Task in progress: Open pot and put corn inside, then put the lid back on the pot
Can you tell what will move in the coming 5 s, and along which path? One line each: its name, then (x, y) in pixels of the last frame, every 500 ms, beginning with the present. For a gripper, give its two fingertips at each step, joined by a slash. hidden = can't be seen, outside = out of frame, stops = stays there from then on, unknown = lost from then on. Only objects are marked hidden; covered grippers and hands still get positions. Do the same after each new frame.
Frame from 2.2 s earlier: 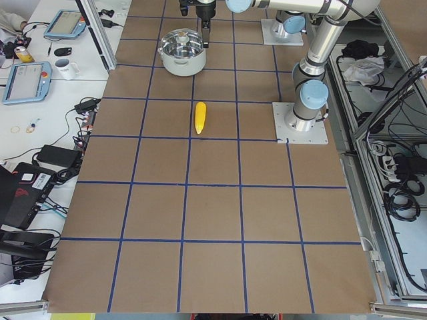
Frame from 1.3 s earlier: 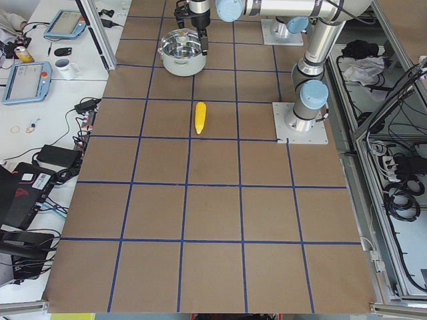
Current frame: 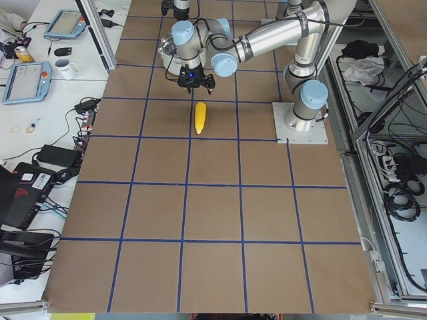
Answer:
yellow corn cob: (200, 117) (200, 117) (200, 117) (200, 117) (200, 117) (197, 108) (187, 79) (178, 54) (178, 50) (179, 45) (179, 42)
glass pot lid: (182, 42) (182, 42) (183, 41) (191, 26) (200, 10) (206, 0) hidden hidden hidden hidden hidden
robot's left gripper: (209, 94)/(191, 93) (206, 104)/(188, 104) (208, 112)/(192, 113) (210, 115)/(194, 118) (209, 120)/(198, 122) (200, 115)/(194, 116) (186, 85)/(180, 86) (183, 56)/(177, 56) (181, 47)/(176, 46) (180, 44)/(175, 44) (182, 47)/(177, 47)
robot's right gripper: (179, 43)/(181, 32) (179, 43)/(181, 34) (180, 42)/(181, 36) (180, 28)/(181, 22) outside outside stops

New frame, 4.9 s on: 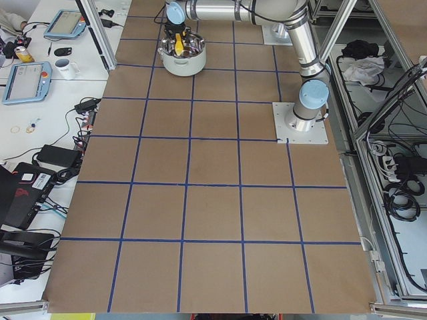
robot's left gripper: (182, 47)/(176, 47) (183, 46)/(178, 46) (183, 48)/(178, 48) (185, 50)/(177, 50) (188, 42)/(172, 42) (187, 42)/(171, 39) (189, 55)/(175, 48) (190, 59)/(182, 47) (188, 58)/(184, 45) (187, 57)/(186, 44) (188, 54)/(187, 41)
robot's right gripper: outside outside outside outside outside outside outside (183, 21)/(184, 16) (178, 33)/(179, 27) (177, 37)/(179, 31) (178, 39)/(179, 33)

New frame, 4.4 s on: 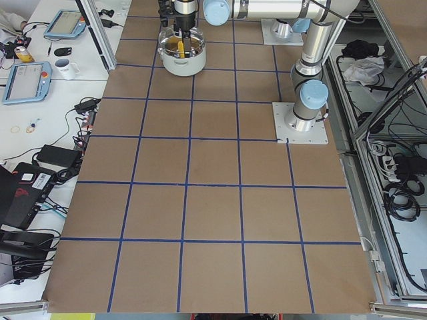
robot's right gripper: (177, 36)/(179, 31) (178, 39)/(179, 33) (178, 40)/(180, 34) (179, 41)/(180, 35) (179, 41)/(181, 36) (179, 42)/(181, 36) (180, 42)/(181, 37) (179, 43)/(181, 35) (182, 31)/(184, 20) outside outside

